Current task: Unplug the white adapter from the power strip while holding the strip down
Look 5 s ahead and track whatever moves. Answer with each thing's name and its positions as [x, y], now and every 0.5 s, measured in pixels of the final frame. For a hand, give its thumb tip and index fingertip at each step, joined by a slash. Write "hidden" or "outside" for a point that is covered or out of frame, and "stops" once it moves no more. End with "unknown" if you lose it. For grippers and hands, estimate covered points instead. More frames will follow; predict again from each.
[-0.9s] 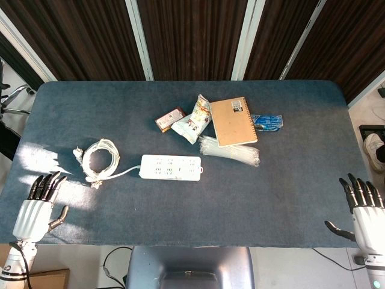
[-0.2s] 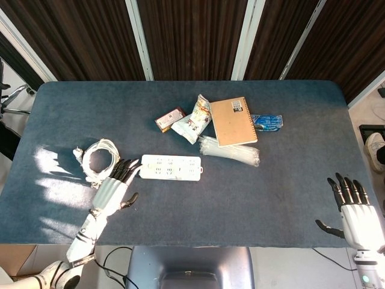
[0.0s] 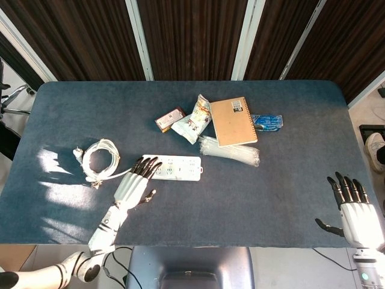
white adapter: [185, 171] [185, 171] [185, 171] [185, 171] [185, 171] [184, 172] [184, 174] [185, 175] [185, 177] stops
white power strip: [171, 167] [171, 167] [171, 167] [171, 167] [171, 168] [170, 169] [171, 171] [172, 171] [173, 173] [170, 175] [167, 176]
left robot hand: [155, 190]/[161, 163] [175, 188]/[185, 162] [178, 184]/[185, 158] [181, 182]/[187, 156] [184, 180]/[189, 157] [183, 181]/[188, 163] [184, 182]/[189, 165] [185, 183]/[189, 167] [186, 185]/[190, 169] [183, 187]/[188, 170] [183, 187]/[187, 170]
right robot hand: [316, 219]/[328, 177] [319, 219]/[333, 176] [322, 222]/[337, 178] [324, 223]/[338, 179] [322, 223]/[336, 179] [306, 216]/[311, 175] [257, 198]/[245, 174] [230, 192]/[213, 175] [216, 193]/[199, 176] [211, 198]/[194, 183] [208, 197]/[192, 182]

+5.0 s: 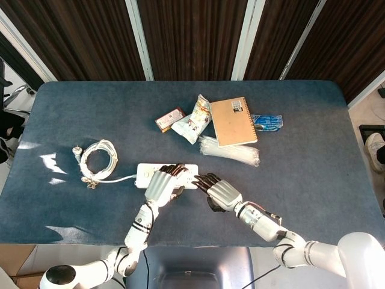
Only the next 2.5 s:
white adapter: [182, 179] [170, 175] [135, 175] [114, 186] [110, 188] [106, 189]
left robot hand: [183, 187]/[187, 170] [172, 185]/[177, 165] [139, 186]/[140, 163] [111, 196]/[111, 174] [64, 203]/[55, 177] [25, 209]/[10, 178]
right robot hand: [208, 197]/[192, 182] [211, 194]/[194, 178] [227, 181]/[211, 161] [254, 184]/[242, 160] [308, 203]/[315, 171] [351, 219]/[372, 179]

